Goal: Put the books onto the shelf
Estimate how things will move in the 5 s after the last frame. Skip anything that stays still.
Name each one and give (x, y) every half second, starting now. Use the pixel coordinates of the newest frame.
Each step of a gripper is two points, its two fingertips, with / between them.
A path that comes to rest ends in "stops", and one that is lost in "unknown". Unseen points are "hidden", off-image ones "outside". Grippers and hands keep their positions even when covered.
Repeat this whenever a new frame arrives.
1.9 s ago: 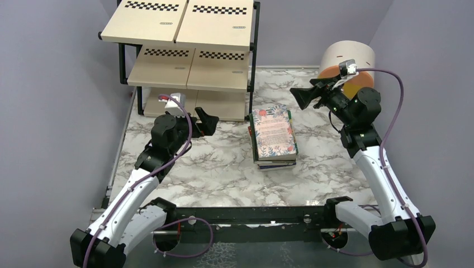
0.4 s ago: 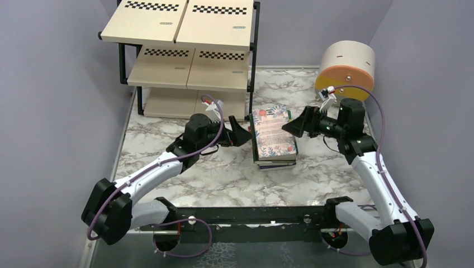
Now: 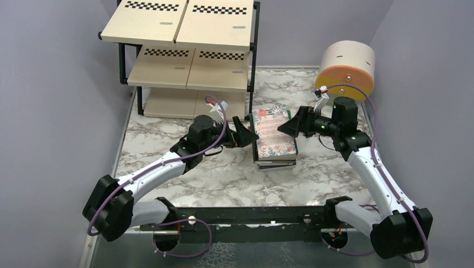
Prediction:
pink floral book: (273, 133) (273, 133) (273, 133) (271, 133) (270, 133) (268, 132) (267, 132) (264, 130) (249, 117) (233, 98) (226, 82)
robot's left gripper: (245, 137)/(259, 137) (254, 156)/(266, 156) (255, 155)/(267, 155) (255, 154)/(268, 153) (256, 153)/(269, 153) (256, 151)/(265, 150) (252, 156)/(261, 155) (254, 154)/(257, 154) (245, 147)/(248, 147) (226, 124)/(229, 123) (218, 101)/(220, 100)
robot's right gripper: (279, 127)/(290, 126) (281, 131)/(292, 129) (282, 143)/(293, 141) (282, 144)/(292, 143) (277, 147)/(288, 145) (273, 147)/(283, 146) (271, 147)/(280, 145) (271, 146)/(282, 144) (280, 126)/(296, 122) stops

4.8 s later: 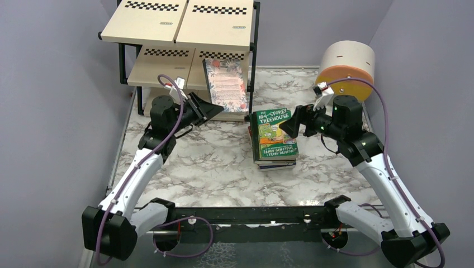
pink floral book: (226, 86) (226, 75) (225, 64) (224, 63) (222, 62) (220, 63) (218, 67) stops
robot's left gripper: (221, 109)/(223, 108) (217, 88)/(219, 86) (218, 84)/(219, 82) (216, 83)/(216, 81) (213, 81)/(213, 78) (211, 81)/(211, 75) (206, 87)/(206, 78) (203, 88)/(204, 79) (201, 91)/(202, 82) (201, 97)/(202, 88) (200, 102)/(201, 93)
robot's right gripper: (280, 125)/(297, 119) (277, 125)/(294, 120) (276, 123)/(292, 119) (275, 123)/(291, 119) (275, 123)/(291, 119) (275, 124)/(291, 120) (274, 121)/(290, 117) (260, 92)/(275, 90) (245, 76)/(259, 74) (243, 72)/(256, 71) (244, 67)/(257, 64)

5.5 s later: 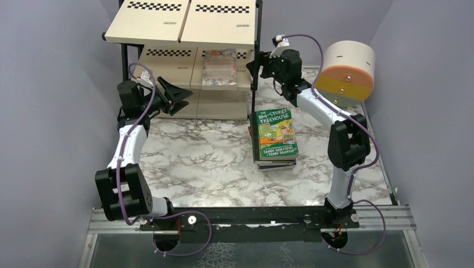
pink floral book: (219, 67) (228, 64) (228, 64) (228, 64) (228, 64) (228, 64) (227, 67) stops
robot's left gripper: (189, 101)/(192, 92) (175, 102)/(181, 93) (144, 92)/(154, 82) (122, 82)/(135, 72) (122, 70)/(135, 63) (131, 62)/(135, 60) (127, 81)/(132, 80) (126, 83)/(132, 80) (123, 98)/(136, 92) (122, 106)/(136, 99) (134, 111)/(146, 104)
robot's right gripper: (249, 65)/(261, 63) (256, 60)/(268, 58) (255, 60)/(268, 58) (255, 61)/(267, 59) (254, 62)/(265, 60) (253, 62)/(264, 60) (252, 62)/(263, 60) (250, 60)/(261, 57) (252, 66)/(266, 63) (258, 65)/(275, 62) (278, 65)/(296, 62)

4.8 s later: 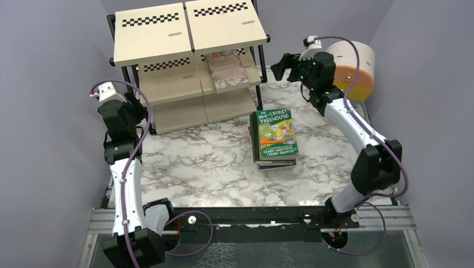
robot's left gripper: (126, 110)/(140, 103) (151, 111)/(162, 106) (173, 119)/(182, 114) (185, 120)/(193, 116) (188, 125)/(197, 121) (189, 126)/(197, 123) (189, 126)/(197, 123) (209, 132)/(220, 128) (242, 147)/(257, 145) (248, 151)/(265, 149) (251, 152)/(267, 150)
robot's right gripper: (271, 67)/(290, 64) (276, 79)/(293, 76) (235, 102)/(249, 93) (213, 110)/(228, 102) (210, 104)/(225, 96) (206, 97)/(222, 89) (209, 101)/(224, 92) (241, 100)/(262, 92) (270, 119)/(292, 116) (279, 144)/(300, 144) (276, 152)/(295, 151)

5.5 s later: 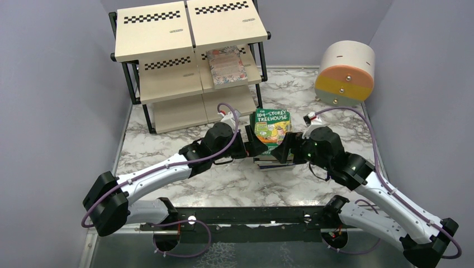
green 104-Storey Treehouse book: (271, 133) (269, 132) (267, 131) (267, 131) (267, 130) (267, 128) (261, 122) (254, 91) (247, 84) (231, 74) (226, 59)
robot's left gripper: (251, 150)/(267, 148) (250, 160)/(264, 156) (249, 157)/(261, 153) (249, 150)/(258, 145) (253, 147)/(256, 145) (253, 146)/(254, 145) (246, 141)/(247, 140) (240, 115)/(241, 114) (234, 106)/(235, 104) (222, 95)/(223, 93) (217, 75)/(217, 72)
robot's right gripper: (272, 151)/(290, 150) (269, 151)/(285, 149) (266, 151)/(282, 149) (266, 151)/(281, 148) (266, 153)/(281, 150) (271, 147)/(288, 144) (289, 121)/(311, 122) (292, 119)/(314, 119) stops

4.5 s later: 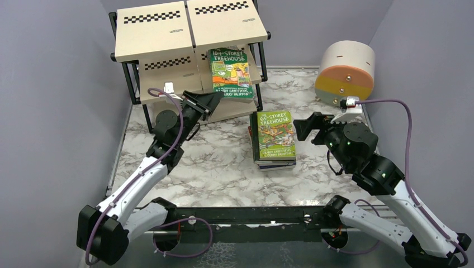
green 104-Storey Treehouse book: (231, 74) (226, 59) (225, 56) (222, 54) (223, 56) (223, 56) (223, 56) (224, 56) (223, 58) stops
robot's left gripper: (222, 95)/(223, 92) (217, 74)/(217, 72) (217, 70)/(216, 67) (214, 68)/(214, 65) (216, 73)/(216, 69) (217, 69)/(217, 66) (219, 71)/(220, 68) (221, 73)/(221, 65) (219, 77)/(219, 67) (206, 81)/(209, 70) (206, 85)/(213, 75)
robot's right gripper: (295, 119)/(317, 120) (293, 120)/(315, 120) (285, 123)/(307, 122) (284, 124)/(305, 123) (284, 125)/(305, 124) (285, 126)/(306, 125) (285, 128)/(306, 127) (285, 128)/(306, 127) (286, 128)/(306, 128) (282, 129)/(303, 128) (263, 113)/(285, 110)

